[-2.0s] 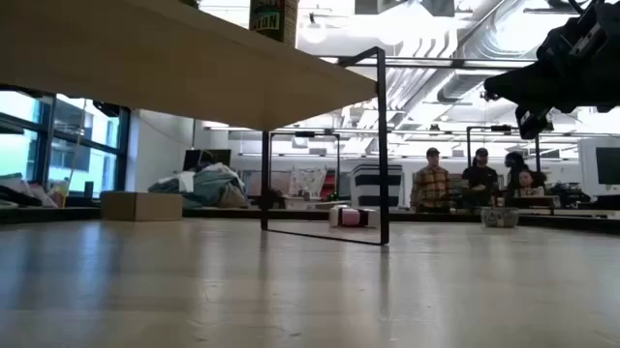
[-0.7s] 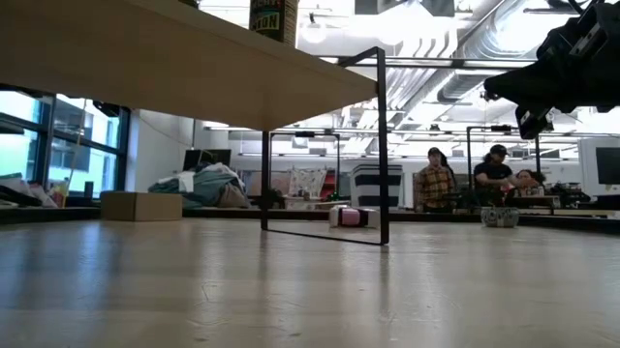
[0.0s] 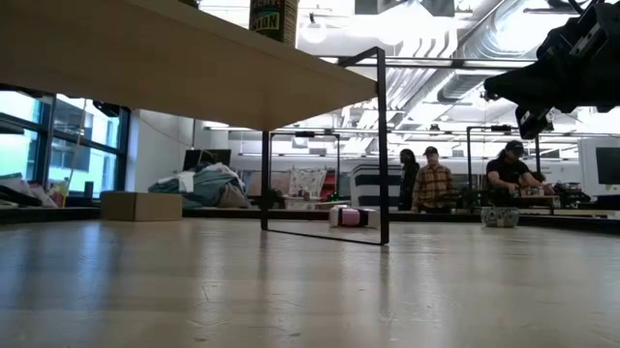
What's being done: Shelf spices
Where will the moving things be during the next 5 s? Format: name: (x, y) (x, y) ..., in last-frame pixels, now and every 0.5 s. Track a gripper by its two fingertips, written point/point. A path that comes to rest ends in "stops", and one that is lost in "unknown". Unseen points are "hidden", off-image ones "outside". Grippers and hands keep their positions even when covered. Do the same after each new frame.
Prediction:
robot's left gripper: (150, 69)/(150, 69) (150, 69)/(150, 69) (150, 69)/(150, 69) (150, 69)/(150, 69) (150, 69)/(150, 69) (154, 71)/(154, 71) outside outside outside outside outside
robot's right gripper: (484, 86)/(484, 86) (484, 86)/(484, 86) (484, 86)/(484, 86) (493, 4)/(493, 4) outside outside outside outside outside (340, 6)/(340, 6) (342, 63)/(342, 63)

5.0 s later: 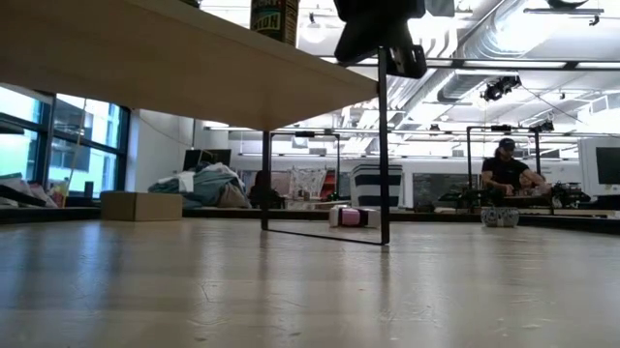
wooden shelf with black metal legs: (166, 87) (172, 93) (177, 96) (178, 97) (179, 97) (190, 103) (205, 111) (221, 119) (231, 121) (244, 122) (281, 124)
red spice tin: hidden hidden hidden hidden hidden hidden hidden (125, 47) (137, 57) (154, 61) (189, 63)
yellow-lidded seasoning canister: (274, 17) (296, 39) (309, 50) (311, 52) (313, 53) (323, 58) (338, 66) (353, 74) (355, 76) (368, 71) (401, 53)
green spice jar: (181, 10) (210, 24) (228, 34) (232, 37) (233, 38) (246, 47) (265, 60) (285, 73) (290, 77) (301, 73) (331, 67)
pink carton: (353, 217) (353, 217) (353, 217) (353, 217) (353, 217) (356, 217) (362, 217) (368, 217) stops
robot's left gripper: outside outside outside outside outside outside (31, 94)/(31, 94) (74, 105)/(74, 105) (94, 110)/(94, 110) (115, 114)/(115, 114) (148, 124)/(148, 124)
robot's right gripper: (342, 63)/(342, 63) (351, 88)/(351, 88) (358, 98)/(358, 98) (352, 92)/(352, 92) (344, 84)/(344, 84) (359, 44)/(359, 44) (398, 41)/(398, 41) (440, 64)/(440, 64) (425, 113)/(425, 113) (431, 111)/(431, 111) (474, 105)/(474, 105)

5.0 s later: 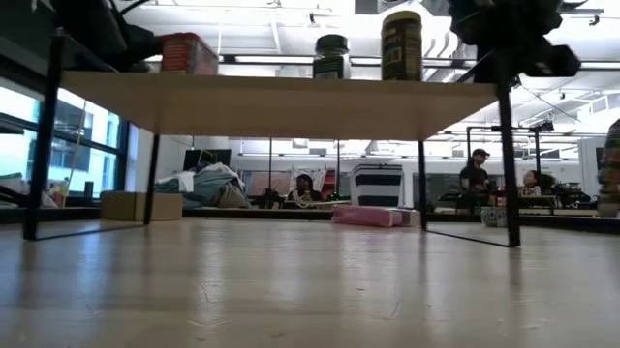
wooden shelf with black metal legs: (281, 124) (325, 126) stops
red spice tin: (189, 63) (229, 61) (232, 61) (232, 61) (232, 61) (232, 61) (232, 61) (232, 61) (231, 61) (221, 51) (182, 2)
yellow-lidded seasoning canister: (401, 53) (444, 52) stops
green spice jar: (331, 67) (368, 67) stops
robot's left gripper: (148, 124)/(148, 124) (176, 124)/(176, 124) (176, 109)/(176, 109) outside outside outside (198, 17)/outside (214, 45)/(254, 35) (207, 59)/(249, 52) (216, 71)/(250, 65) outside
robot's right gripper: (474, 105)/(474, 105) (511, 95)/(511, 95) (519, 85)/(519, 85) (519, 62)/(519, 62) (501, 40)/(501, 40) (509, 48)/(509, 48) (533, 67)/(533, 67) (530, 68)/(530, 68) (523, 66)/(523, 66) stops

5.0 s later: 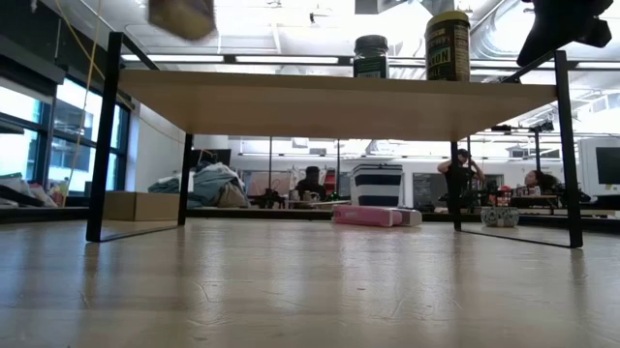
red spice tin: (182, 2) hidden hidden (2, 159) hidden hidden hidden hidden hidden hidden hidden
robot's left gripper: outside outside outside outside outside (22, 41)/(55, 1) (28, 46)/(60, 5) (35, 52)/(71, 16) (67, 56)/(108, 23) (78, 57)/(120, 26) (83, 56)/(125, 25)
robot's right gripper: (520, 65)/(520, 65) (524, 66)/(524, 66) (523, 65)/(523, 65) (519, 65)/(519, 65) (498, 18)/(498, 21) outside outside/(435, 18) (435, 25)/(442, 47) (430, 42)/(435, 61) (438, 57)/(443, 68) outside

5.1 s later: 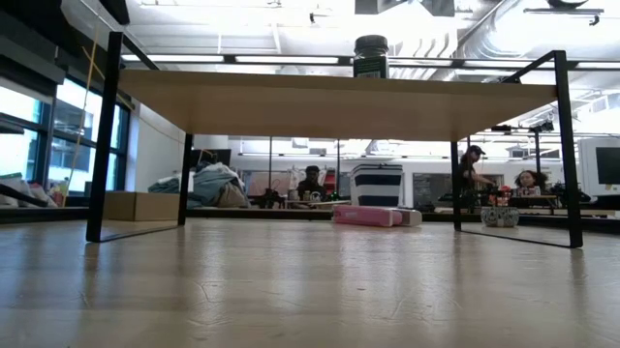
robot's left gripper: (85, 56)/(128, 25) (91, 62)/(136, 36) (78, 64)/(125, 40) (74, 65)/(122, 40) (75, 65)/(123, 40) (75, 65)/(122, 42) (74, 65)/(121, 43) (73, 66)/(119, 45) (72, 66)/(119, 46) (109, 63)/(154, 33) (112, 63)/(155, 34)
robot's right gripper: outside outside outside outside outside outside outside outside outside outside (380, 4)/(386, 27)

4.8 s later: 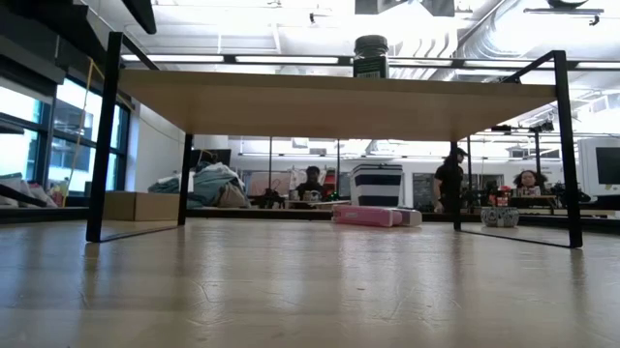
green spice jar: (371, 67) (367, 69) (366, 72) (365, 72) (365, 72) (398, 55) hidden hidden hidden hidden hidden
robot's left gripper: (110, 63)/(154, 34) (113, 62)/(156, 34) (113, 63)/(156, 35) (112, 63)/(156, 36) (113, 63)/(156, 36) (119, 61)/(161, 34) (143, 65)/(183, 46) (151, 74)/(191, 61) (153, 77)/(193, 58) (151, 78)/(192, 58) (171, 71)/(207, 47)
robot's right gripper: outside (360, 35)/(368, 48) (357, 19)/(364, 34) (357, 36)/(357, 56) (355, 72)/(356, 87) (372, 68)/(373, 78) outside outside outside outside outside/(604, 69)

